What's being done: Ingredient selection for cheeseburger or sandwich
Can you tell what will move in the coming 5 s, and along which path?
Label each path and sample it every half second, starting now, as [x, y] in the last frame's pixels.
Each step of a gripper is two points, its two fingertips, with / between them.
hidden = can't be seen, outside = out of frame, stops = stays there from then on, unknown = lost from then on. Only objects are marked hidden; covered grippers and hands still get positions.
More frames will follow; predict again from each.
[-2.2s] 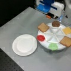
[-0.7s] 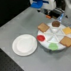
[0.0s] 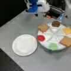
gripper: [38, 16]/[45, 17] [37, 19]/[44, 19] [37, 20]/[43, 20] [38, 23]/[43, 22] [38, 24]/[42, 23] [40, 27]/[44, 24] [40, 26]/[43, 24] [40, 26]/[44, 24] [40, 27]/[44, 24] [41, 27]/[44, 24] [42, 26]/[43, 25]

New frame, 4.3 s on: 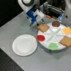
bread slice: [43, 27] [43, 27] [43, 27] [41, 25] [37, 22] [32, 23] [27, 29] [24, 34] [23, 38] [22, 41] [23, 42]
gripper: [41, 27]/[44, 24] [42, 26]/[43, 25] [42, 26]/[43, 25] [40, 23]/[40, 22] [37, 20]/[37, 19] [31, 20]/[32, 20] [27, 26]/[27, 26] [24, 32]/[24, 32] [21, 38]/[22, 38] [22, 39]/[22, 39] [23, 39]/[23, 39]

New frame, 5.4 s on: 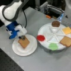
bread slice: [24, 42] [24, 44] [24, 45] [24, 47] stops
gripper: [23, 40]/[24, 40] [23, 41]/[24, 40] [22, 41]/[25, 41] [21, 41]/[26, 40] [20, 37]/[25, 36] [21, 30]/[26, 29] [24, 23]/[29, 24] [33, 20]/[40, 22] [41, 20]/[49, 23] [44, 22]/[52, 26] [47, 24]/[56, 28]

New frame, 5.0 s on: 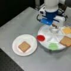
gripper: [47, 24]/[56, 28] [50, 26]/[59, 30] [49, 29]/[59, 32] [51, 31]/[60, 34] [51, 31]/[60, 35] [51, 32]/[60, 35] [51, 32]/[59, 35] [50, 33]/[59, 36] [50, 33]/[58, 37] [50, 33]/[58, 37] [49, 33]/[58, 37]

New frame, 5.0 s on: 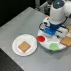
bread slice: [67, 41] [68, 38] [69, 34] [68, 31] [67, 30] [67, 29] stops
yellow cheese slice: [67, 30] hidden hidden hidden hidden hidden hidden hidden [55, 24] stops
green lettuce leaf: [54, 47] [59, 47] [63, 45] [66, 42] [67, 41] stops
red tomato slice: [41, 39] [43, 41] [47, 44] [51, 46] [53, 46] stops
gripper: [49, 33]/[58, 37] [48, 34]/[58, 36] [48, 36]/[58, 35] [49, 38]/[57, 34] [49, 38]/[57, 34] [49, 37]/[57, 33] [47, 32]/[56, 27] [45, 27]/[55, 25] [45, 21]/[55, 24] [41, 18]/[49, 22] [39, 17]/[46, 20]

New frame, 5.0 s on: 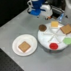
gripper: [39, 17]/[46, 20] [37, 18]/[43, 19] [38, 22]/[43, 22] [38, 24]/[43, 24] [38, 25]/[43, 24] [39, 26]/[43, 25] [40, 27]/[44, 25] [41, 27]/[45, 25] [41, 27]/[44, 25] [42, 28]/[45, 25] [42, 28]/[45, 25]

